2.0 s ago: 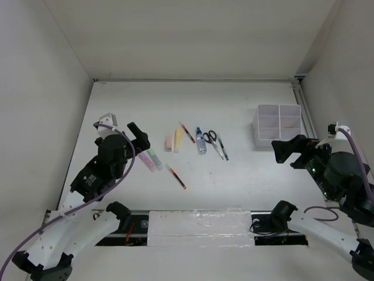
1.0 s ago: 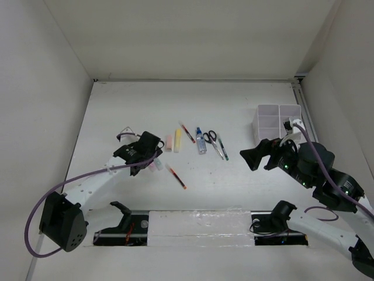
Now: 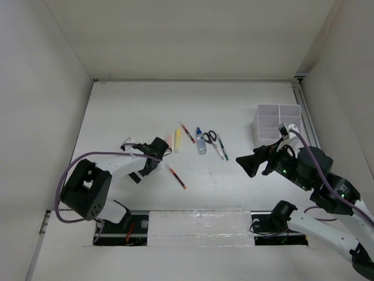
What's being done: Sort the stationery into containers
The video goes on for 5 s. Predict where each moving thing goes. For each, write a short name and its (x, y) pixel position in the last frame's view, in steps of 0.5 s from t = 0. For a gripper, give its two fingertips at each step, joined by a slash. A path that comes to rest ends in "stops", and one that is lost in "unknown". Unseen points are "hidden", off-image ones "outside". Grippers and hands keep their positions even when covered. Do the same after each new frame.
purple highlighter: hidden hidden hidden hidden hidden hidden hidden (187, 132) (189, 135) (189, 132) (248, 101)
robot's left gripper: (136, 176)/(150, 163) (140, 172)/(147, 164) (139, 170)/(151, 160) (143, 166)/(153, 160) (147, 162)/(151, 159) (147, 161)/(150, 160) (154, 139)/(157, 138) (183, 137)/(185, 137) (187, 140)/(190, 141) (184, 137)/(191, 141) (159, 137)/(178, 135)
robot's right gripper: (236, 157)/(253, 149) (236, 158)/(252, 150) (235, 158)/(250, 150) (234, 158)/(249, 149) (232, 158)/(246, 150) (230, 157)/(244, 149) (222, 149)/(236, 143) (195, 129)/(209, 125) (188, 125)/(197, 124) (185, 128)/(188, 127) (244, 94)/(248, 95)

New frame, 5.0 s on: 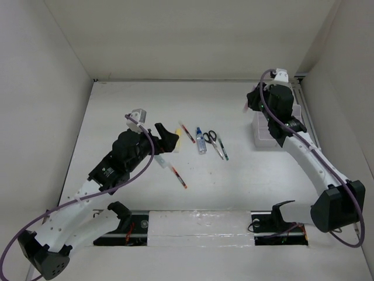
purple highlighter: (250, 100) hidden (268, 109) hidden hidden hidden hidden (261, 115) stops
green highlighter: (158, 158) (158, 158) (158, 158) (158, 158) (158, 158) (158, 158) (158, 158) (158, 158) hidden hidden (178, 138)
robot's left gripper: (158, 137)/(178, 135) (158, 139)/(177, 137) (162, 139)/(180, 139) (163, 139)/(181, 139) (153, 147)/(173, 141) (148, 161)/(165, 148) (150, 169)/(164, 155) (154, 165)/(162, 156) (157, 163)/(159, 161) (158, 153)/(161, 152) (173, 142)/(176, 142)
robot's right gripper: (248, 94)/(252, 95) (272, 95)/(275, 97) (271, 98)/(275, 99) (267, 99)/(278, 103) (248, 90)/(267, 96) (220, 106)/(237, 104) (205, 126)/(220, 121) (205, 129)/(220, 122) (210, 129)/(224, 122) (207, 133)/(218, 126) (194, 134)/(204, 128)

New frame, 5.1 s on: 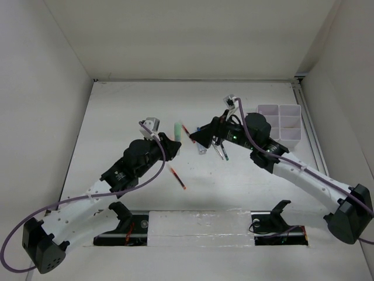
green highlighter: (178, 138) (185, 140) (193, 129) hidden (271, 106) (268, 113) hidden hidden hidden hidden hidden
robot's left gripper: (176, 142)/(179, 142) (182, 143)/(185, 144) (168, 142)/(187, 145) (168, 152)/(189, 154) (167, 153)/(188, 156) (166, 153)/(188, 155) (170, 150)/(192, 150) (178, 139)/(198, 141) (179, 140)/(198, 142) (176, 142)/(194, 143) (179, 143)/(189, 144)
robot's right gripper: (190, 135)/(200, 128) (177, 135)/(182, 134) (205, 108)/(209, 108) (269, 88)/(273, 89) (270, 94)/(274, 94) (260, 93)/(278, 95) (233, 92)/(251, 92) (229, 104)/(246, 102) (224, 112)/(240, 110) (218, 116)/(234, 112) (216, 117)/(232, 113)

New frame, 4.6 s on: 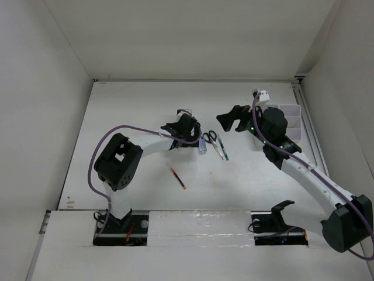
yellow highlighter: hidden hidden (195, 128) (197, 128) (201, 127) (230, 110) (270, 95) (272, 99) (269, 108) hidden hidden
robot's left gripper: (176, 142)/(194, 143) (182, 143)/(186, 143) (188, 144)/(191, 144) (196, 136)/(198, 137) (195, 136)/(199, 137) (180, 142)/(200, 145) (176, 144)/(196, 146) (179, 145)/(198, 148) (179, 145)/(198, 148) (176, 146)/(196, 147) (163, 143)/(184, 139)
robot's right gripper: (217, 116)/(233, 113) (216, 117)/(232, 113) (213, 117)/(228, 114) (198, 122)/(209, 120) (191, 125)/(193, 125) (232, 93)/(236, 93) (271, 90)/(274, 90) (268, 92)/(271, 92) (265, 96)/(272, 96) (254, 91)/(271, 92) (227, 95)/(247, 97)

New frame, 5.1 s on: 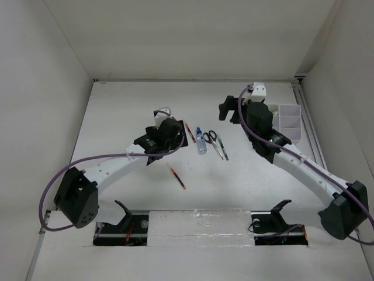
small pink stapler: hidden hidden hidden hidden (192, 136) (199, 135) hidden hidden (208, 131) (245, 115) (260, 117)
robot's left gripper: (162, 142)/(183, 139) (162, 141)/(181, 140) (163, 144)/(180, 143) (170, 145)/(172, 145) (189, 140)/(193, 141) (199, 138)/(202, 140) (200, 140)/(203, 143) (190, 135)/(204, 145) (184, 134)/(202, 144) (174, 141)/(193, 143) (175, 146)/(194, 148)
robot's right gripper: (220, 105)/(241, 105) (215, 129)/(233, 125) (215, 134)/(233, 129) (214, 136)/(232, 131) (218, 129)/(234, 127) (205, 132)/(218, 130) (192, 134)/(202, 132) (191, 132)/(196, 131) (205, 121)/(211, 121) (247, 107)/(253, 106) (263, 107)/(269, 106)

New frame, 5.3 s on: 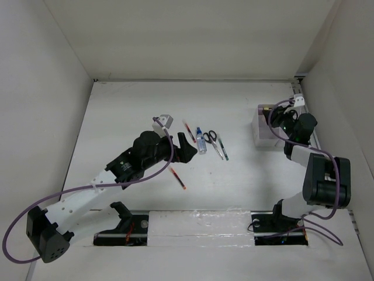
robot's left gripper: (178, 147)/(196, 150) (179, 147)/(197, 151) (179, 147)/(197, 151) (180, 148)/(198, 152) (180, 147)/(198, 152) (181, 147)/(199, 152) (178, 147)/(197, 150) (157, 154)/(177, 144) (163, 186)/(181, 174) (173, 187)/(189, 173) (180, 188)/(187, 181)
robot's right gripper: (263, 110)/(268, 109) (266, 107)/(271, 106) (266, 108)/(272, 108) (266, 110)/(271, 109) (266, 112)/(271, 112) (263, 109)/(276, 108) (255, 105)/(273, 102) (234, 105)/(254, 103) (214, 126)/(236, 122) (217, 133)/(237, 127) (222, 134)/(242, 128)

